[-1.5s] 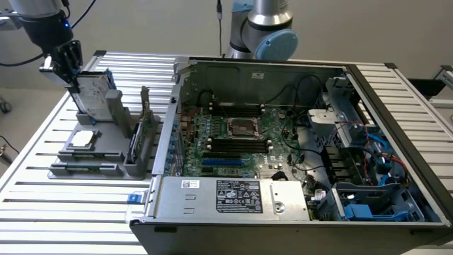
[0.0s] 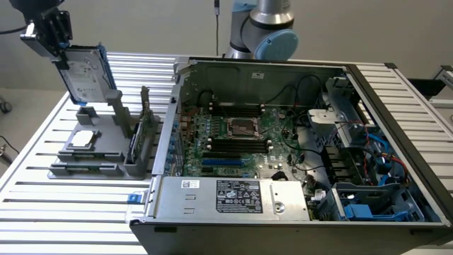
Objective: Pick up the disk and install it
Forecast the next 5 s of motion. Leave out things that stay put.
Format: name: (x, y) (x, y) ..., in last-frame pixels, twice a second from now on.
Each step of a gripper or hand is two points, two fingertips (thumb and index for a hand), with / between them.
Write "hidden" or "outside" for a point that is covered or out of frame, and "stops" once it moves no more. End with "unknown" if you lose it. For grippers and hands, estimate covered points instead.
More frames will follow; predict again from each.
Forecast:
hard disk in blue caddy: (85, 75) (82, 67) (80, 59) (79, 53) (83, 50) (87, 48) (90, 45) (94, 42) (98, 39) (103, 35) (111, 32)
gripper: (70, 64)/(66, 70) (66, 55)/(61, 61) (61, 46)/(56, 52) (58, 39)/(53, 45) (58, 37)/(53, 42) (62, 36)/(57, 42) (70, 34)/(65, 39) (76, 29)/(71, 35) (79, 24)/(74, 30) (82, 19)/(77, 25) (89, 14)/(84, 19)

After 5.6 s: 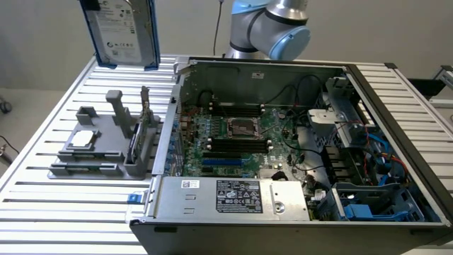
hard disk in blue caddy: (122, 28) (133, 23) (144, 20) (155, 18) (164, 19) (177, 21) (188, 23) (200, 26) (212, 28) (225, 30) (237, 33)
gripper: (101, 7)/(97, 13) (112, 1)/(108, 7) outside/(119, 1) outside/(130, 0) outside outside/(154, 1) outside/(166, 4) (177, 0)/(175, 7) (186, 3)/(185, 10) (198, 4)/(198, 12) (215, 5)/(215, 13)

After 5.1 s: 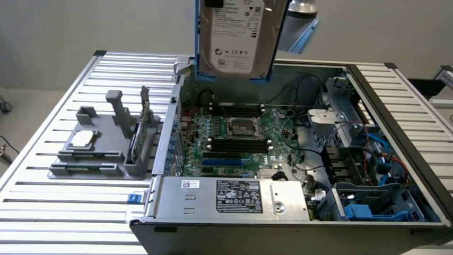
hard disk in blue caddy: (240, 33) (257, 36) (274, 38) (290, 40) (295, 41) (296, 40) (296, 39) (295, 39) (294, 38) (294, 38) (298, 39)
human hand: outside outside outside outside outside outside (395, 185)/(388, 178) (402, 186)/(393, 175) (408, 186)/(397, 172) outside outside
gripper: (218, 5)/(219, 13) (235, 6)/(237, 14) (252, 8)/(255, 17) (270, 10)/(274, 19) (273, 10)/(277, 19) stops

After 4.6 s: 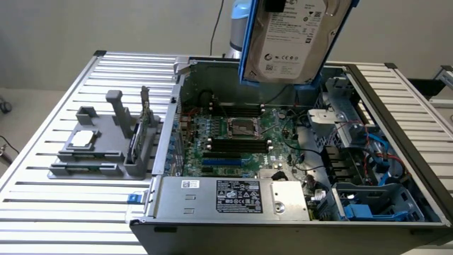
hard disk in blue caddy: (294, 38) (299, 39) (314, 42) (329, 45) (343, 49) (355, 54) (364, 60) (373, 66) (383, 73) (392, 79) (400, 86)
gripper: (272, 8)/(276, 17) (276, 9)/(281, 19) (293, 14)/(299, 24) (305, 18)/(311, 29) (317, 21)/(324, 32) (325, 26)/(333, 37) (335, 32)/(343, 44) (342, 42)/(351, 54) (353, 51)/(363, 64) (367, 58)/(378, 71) (376, 64)/(389, 78)

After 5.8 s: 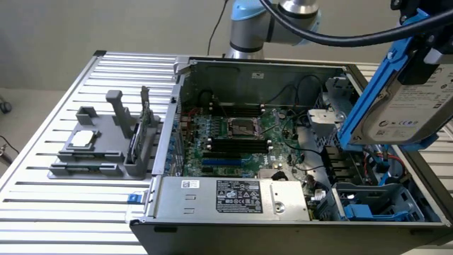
hard disk in blue caddy: (414, 97) (422, 103) (424, 111) (423, 119) (421, 125) (418, 130) (416, 136) (413, 142) (412, 147) (410, 151) (409, 153)
gripper: (397, 74)/(410, 89) (408, 79)/(422, 94) (412, 87)/(426, 102) (410, 96)/(423, 111) (408, 104)/(421, 120) (405, 111)/(417, 127) (403, 118)/(415, 135) (405, 125)/(416, 141) (404, 131)/(415, 147) (401, 134)/(412, 150) (400, 135)/(411, 151)

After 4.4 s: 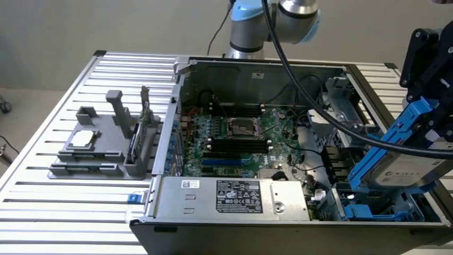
hard disk in blue caddy: (411, 151) (409, 152) (405, 156) (401, 161) (398, 161) (396, 163) (393, 165) (391, 167) (389, 167) (387, 168) (385, 169)
gripper: (401, 134)/(412, 150) (401, 135)/(411, 151) (397, 140)/(407, 156) (393, 143)/(403, 159) (390, 144)/(399, 159) (387, 145)/(397, 160) (386, 148)/(395, 163) (383, 150)/(392, 165) (380, 151)/(389, 165) (378, 151)/(386, 166) (375, 153)/(384, 167)

